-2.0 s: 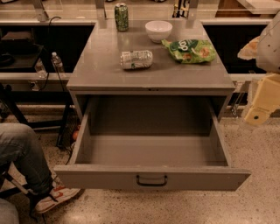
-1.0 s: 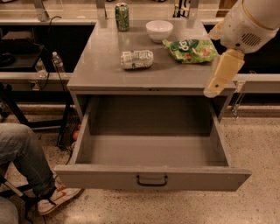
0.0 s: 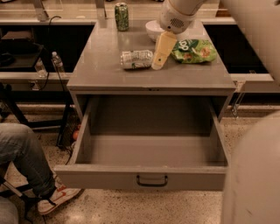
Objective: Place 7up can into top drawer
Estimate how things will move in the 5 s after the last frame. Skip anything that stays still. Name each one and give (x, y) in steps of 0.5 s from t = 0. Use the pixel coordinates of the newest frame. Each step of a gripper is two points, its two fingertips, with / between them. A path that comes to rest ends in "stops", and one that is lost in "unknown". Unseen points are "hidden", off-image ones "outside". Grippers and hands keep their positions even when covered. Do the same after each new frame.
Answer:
silver 7up can: (136, 60) (136, 60) (136, 60) (136, 60) (136, 60) (136, 60) (136, 61) (139, 60) (146, 57) (153, 69) (160, 80)
robot gripper: (156, 67)/(158, 25) (147, 70)/(147, 30) (145, 70)/(145, 32) (142, 72)/(142, 36) (139, 73)/(139, 39) (137, 74)/(137, 45) (136, 72)/(136, 54) (138, 70)/(139, 55) (145, 67)/(147, 52) (150, 79)/(153, 63) (156, 91)/(159, 75)

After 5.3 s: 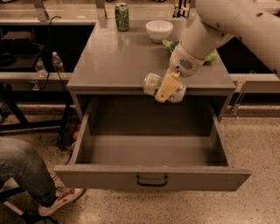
silver 7up can: (165, 88) (164, 93) (158, 109) (155, 124) (152, 131) (148, 136) (143, 140) (142, 139) stops
robot gripper: (160, 99)/(163, 82) (158, 105)/(162, 88) (153, 120)/(157, 104) (149, 134)/(154, 119) (145, 141)/(151, 127) (142, 145)/(148, 131) (137, 148)/(143, 135) (135, 147)/(142, 134) (133, 146)/(140, 133) (133, 145)/(141, 128) (132, 143)/(142, 122)

